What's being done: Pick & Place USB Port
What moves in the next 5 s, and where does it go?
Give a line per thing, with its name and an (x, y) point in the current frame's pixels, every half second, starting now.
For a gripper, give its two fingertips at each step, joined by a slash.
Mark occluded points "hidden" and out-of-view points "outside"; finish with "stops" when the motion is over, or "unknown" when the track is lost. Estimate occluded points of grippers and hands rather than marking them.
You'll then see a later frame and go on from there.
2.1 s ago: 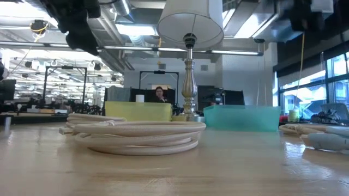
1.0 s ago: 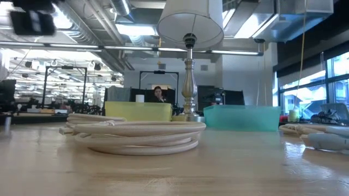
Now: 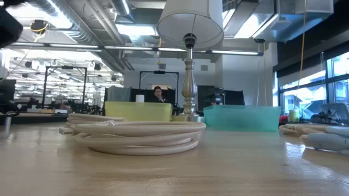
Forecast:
robot's left gripper: outside outside/(3, 30) outside outside outside outside outside/(7, 92) outside outside outside outside

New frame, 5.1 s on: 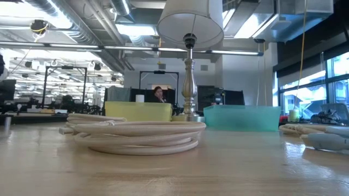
black cable with red strap: hidden hidden hidden hidden (289, 29) (277, 65) (258, 87) (251, 97) (247, 111) (247, 118) (247, 119)
robot's left gripper: outside outside outside outside (118, 4)/outside (112, 9)/outside (111, 8)/outside (110, 9)/outside stops
robot's right gripper: outside outside outside outside (280, 28)/(280, 29) (261, 62)/(261, 62) (248, 85)/(249, 86) (241, 93)/(241, 94) (239, 111)/(240, 111) (233, 111)/(240, 113) (235, 102)/(243, 103)

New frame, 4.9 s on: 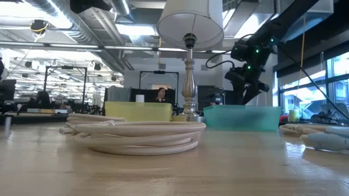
robot's left gripper: (109, 10)/outside (104, 14)/outside (103, 15)/outside (103, 15)/outside (103, 18)/(106, 3) (104, 20)/(109, 9) (104, 20)/(110, 10) (105, 20)/(109, 12) (105, 19)/(109, 16) (104, 19)/(110, 16) (106, 15)/(113, 12)
robot's right gripper: (233, 103)/(242, 105) (280, 101)/(285, 98) (305, 58)/(313, 66) outside/(309, 7) (334, 55)/(334, 68) (343, 93)/(334, 101) (289, 91)/(287, 96) (280, 79)/(278, 84) (250, 46)/(249, 55) (300, 72)/(298, 81) (309, 101)/(310, 104)

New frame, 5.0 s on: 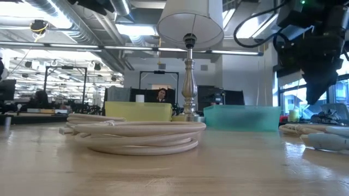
coiled white cable: (304, 130) (304, 130) (304, 130) (304, 130) hidden hidden hidden hidden hidden hidden (104, 19)
robot's left gripper: (106, 15)/(113, 12) (105, 15)/(112, 12) (106, 14)/(112, 13) (106, 14)/(112, 13) (106, 14)/(112, 13) (109, 12)/(116, 9) outside outside outside outside outside
robot's right gripper: (309, 101)/(310, 104) (300, 110)/(303, 114) (299, 117)/(310, 120) (286, 123)/(299, 126) (296, 132)/(298, 132) (270, 38)/(271, 39) outside outside outside outside outside/(237, 8)

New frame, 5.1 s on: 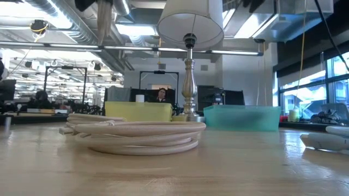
coiled white cable: (104, 19) (116, 62) (136, 82) (145, 100) hidden hidden hidden hidden hidden hidden hidden
yellow plastic bin: (138, 113) (138, 113) (138, 113) (136, 113) (129, 113) stops
robot's left gripper: (112, 6)/(112, 5) (127, 55)/(128, 54) (145, 71)/(146, 70) (154, 99)/(154, 98) (150, 112)/(151, 111) (146, 114)/(149, 112) (153, 95)/(157, 91) (103, 69)/(105, 63) outside outside outside
robot's right gripper: (244, 7)/(249, 13) (245, 8)/(250, 12) (246, 5)/(251, 10) (246, 5)/(251, 10) (246, 5)/(251, 10) (247, 5)/(252, 10) (247, 5)/(253, 10) (247, 5)/(252, 10) (247, 5)/(252, 10) (247, 5)/(252, 10) (250, 1)/(255, 8)

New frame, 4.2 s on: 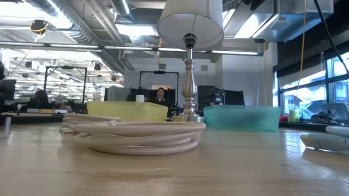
coiled white cable: (93, 123) (93, 123) (93, 123) (93, 123) (93, 123) (93, 123) (93, 123) (93, 123) (93, 123) (90, 121) (80, 100)
robot's left gripper: outside outside outside outside (36, 68)/(36, 68) (48, 95)/(48, 95) (51, 105)/(51, 105) (87, 93)/(82, 92) (82, 111)/(72, 109) (80, 131)/(72, 131) (67, 108)/(66, 108)
robot's right gripper: (247, 5)/(252, 10) (247, 5)/(252, 10) outside/(256, 6) stops

